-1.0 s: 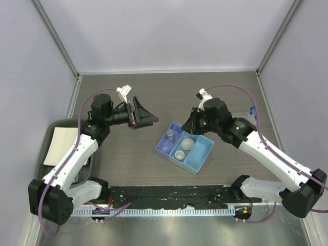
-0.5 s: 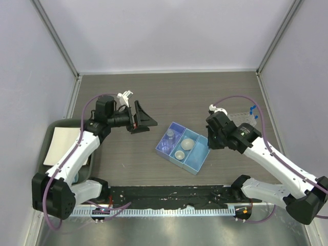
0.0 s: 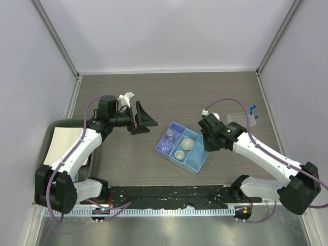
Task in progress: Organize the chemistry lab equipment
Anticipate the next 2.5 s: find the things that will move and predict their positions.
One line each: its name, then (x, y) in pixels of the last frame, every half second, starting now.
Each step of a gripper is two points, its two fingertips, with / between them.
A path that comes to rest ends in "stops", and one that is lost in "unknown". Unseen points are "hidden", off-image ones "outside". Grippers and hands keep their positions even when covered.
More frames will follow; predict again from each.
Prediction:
robot's left gripper: (149, 130)/(157, 123) (148, 130)/(156, 122) (149, 130)/(156, 122) (149, 130)/(156, 122) (146, 129)/(155, 122) (125, 116)/(141, 112)
robot's right gripper: (207, 149)/(207, 149) (199, 151)/(199, 150) (199, 155)/(201, 154) (200, 150)/(206, 149) (198, 127)/(209, 125) (194, 108)/(212, 108)

